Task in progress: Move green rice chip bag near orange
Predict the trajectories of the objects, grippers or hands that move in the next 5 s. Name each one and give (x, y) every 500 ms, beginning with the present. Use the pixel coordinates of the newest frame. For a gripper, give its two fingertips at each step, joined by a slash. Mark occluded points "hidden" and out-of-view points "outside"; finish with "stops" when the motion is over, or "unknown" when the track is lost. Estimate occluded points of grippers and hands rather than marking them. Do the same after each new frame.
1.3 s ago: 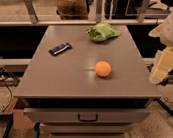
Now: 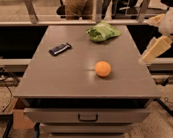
robot gripper with beige fingers: (141, 62)/(147, 22) (133, 56)/(145, 19) (129, 50)/(147, 14) (124, 49)/(144, 17) (119, 48)/(139, 20) (112, 47)/(132, 22) (104, 45)/(124, 23) (97, 43)/(116, 24) (92, 43)/(111, 23) (92, 39)/(107, 24) (93, 37)/(104, 25)

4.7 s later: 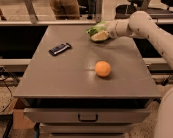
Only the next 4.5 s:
green rice chip bag: (103, 32) (102, 32) (101, 31) (107, 32) (116, 36) (122, 46) (125, 53) (124, 55) (123, 57) (123, 57)
robot gripper with beige fingers: (92, 38)/(105, 24) (94, 36)/(103, 26) (96, 33)/(100, 28) (104, 31)/(107, 27) (114, 31)/(117, 28) (120, 41)/(122, 37) (122, 48)/(125, 45) (122, 53)/(125, 48) (121, 61)/(125, 48) (126, 65)/(137, 40)

